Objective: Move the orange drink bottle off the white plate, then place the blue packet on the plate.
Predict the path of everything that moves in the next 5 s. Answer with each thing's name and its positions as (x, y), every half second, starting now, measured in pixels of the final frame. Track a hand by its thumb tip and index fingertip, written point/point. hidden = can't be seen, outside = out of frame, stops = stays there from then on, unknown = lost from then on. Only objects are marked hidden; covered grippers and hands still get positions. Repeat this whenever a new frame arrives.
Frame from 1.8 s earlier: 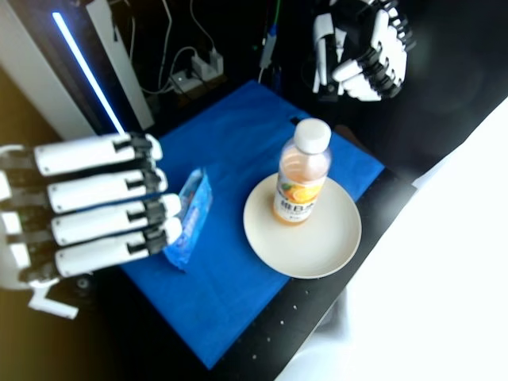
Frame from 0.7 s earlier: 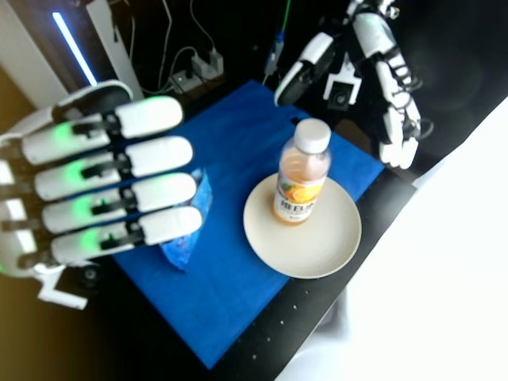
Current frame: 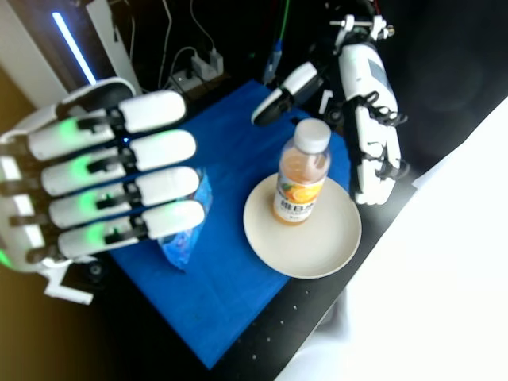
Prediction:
orange drink bottle: (302, 173) (302, 173) (301, 171) (298, 166) (291, 146) (266, 99) (249, 91) (247, 101) (247, 105) (247, 109) (247, 112)
left robot hand: (132, 90)/(183, 104) (131, 88)/(184, 98) (128, 83)/(180, 89) (126, 79)/(178, 83) (124, 77)/(177, 79) (123, 76)/(175, 78) (123, 76)/(175, 79) (124, 75)/(175, 77) (126, 75)/(178, 76) (128, 75)/(181, 74) (131, 77)/(184, 75)
right robot hand: (256, 121)/(362, 198) (253, 132)/(352, 211) (265, 150)/(327, 211) (267, 153)/(308, 202) (260, 134)/(290, 176) (241, 88)/(256, 127) (229, 80)/(236, 117) (226, 85)/(236, 128) (222, 79)/(240, 134) (217, 73)/(244, 140) (218, 63)/(254, 137)

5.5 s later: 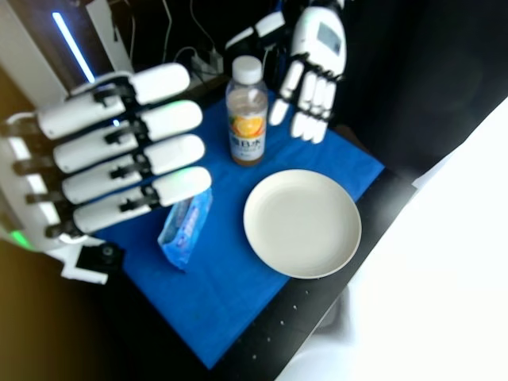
blue packet: (186, 220) (186, 220) (186, 220) (186, 220) (186, 220) (186, 220) (192, 217) (208, 208) (241, 201) (270, 203) (278, 209)
left robot hand: (133, 82)/(187, 76) (145, 103)/(217, 113) (149, 123)/(236, 141) (148, 142)/(247, 162) (155, 169)/(236, 183) (164, 195)/(222, 200) (175, 203)/(222, 200) (192, 191)/(232, 182) (226, 184)/(266, 171) (257, 189)/(296, 177) (265, 195)/(303, 187)
right robot hand: (228, 48)/(274, 122) (260, 59)/(330, 117) (279, 65)/(368, 109) (291, 68)/(395, 100) (294, 71)/(400, 98) (289, 70)/(393, 97) (282, 69)/(383, 96) (283, 73)/(381, 101) (283, 77)/(380, 107) (279, 80)/(374, 114) (276, 81)/(370, 117)

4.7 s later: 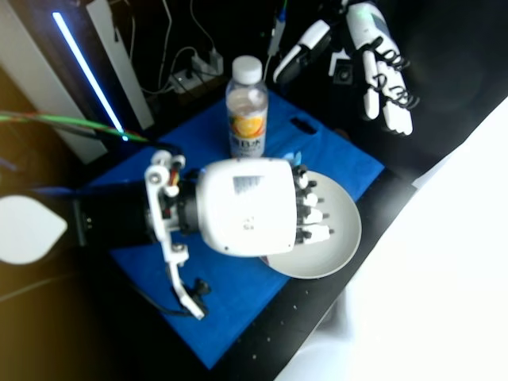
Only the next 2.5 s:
blue packet: (279, 207) (278, 211) (277, 215) (277, 218) stops
left robot hand: (266, 193)/(303, 183) (265, 197)/(303, 189) (264, 201)/(303, 196) (262, 202)/(305, 201) (256, 190)/(319, 201) (252, 183)/(328, 200)

